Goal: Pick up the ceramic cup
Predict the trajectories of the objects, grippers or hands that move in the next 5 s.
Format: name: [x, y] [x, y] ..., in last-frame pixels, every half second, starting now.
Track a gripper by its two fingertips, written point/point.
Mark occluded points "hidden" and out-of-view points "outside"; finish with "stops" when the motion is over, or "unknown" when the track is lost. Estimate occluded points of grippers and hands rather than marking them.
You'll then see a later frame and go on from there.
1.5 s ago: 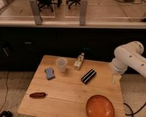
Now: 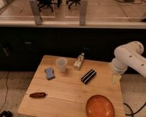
robot's right gripper: [113, 85]/[108, 68] [113, 85]/[108, 68] [113, 85]/[108, 68] [105, 81]/[100, 65] [98, 78]/[92, 62] [90, 75]/[83, 61] [86, 74]/[79, 59] [82, 72]/[73, 59] [78, 71]/[69, 58] [75, 71]/[66, 59] [73, 72]/[64, 61]

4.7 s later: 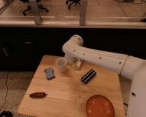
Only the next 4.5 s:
robot's right gripper: [75, 72]/[65, 60] [73, 73]/[63, 62] [72, 74]/[62, 64] [70, 75]/[61, 65] [70, 75]/[61, 65] [69, 75]/[61, 66] [68, 73]/[63, 68] [66, 70]/[65, 68] [66, 69]/[65, 67] [66, 68]/[65, 67]

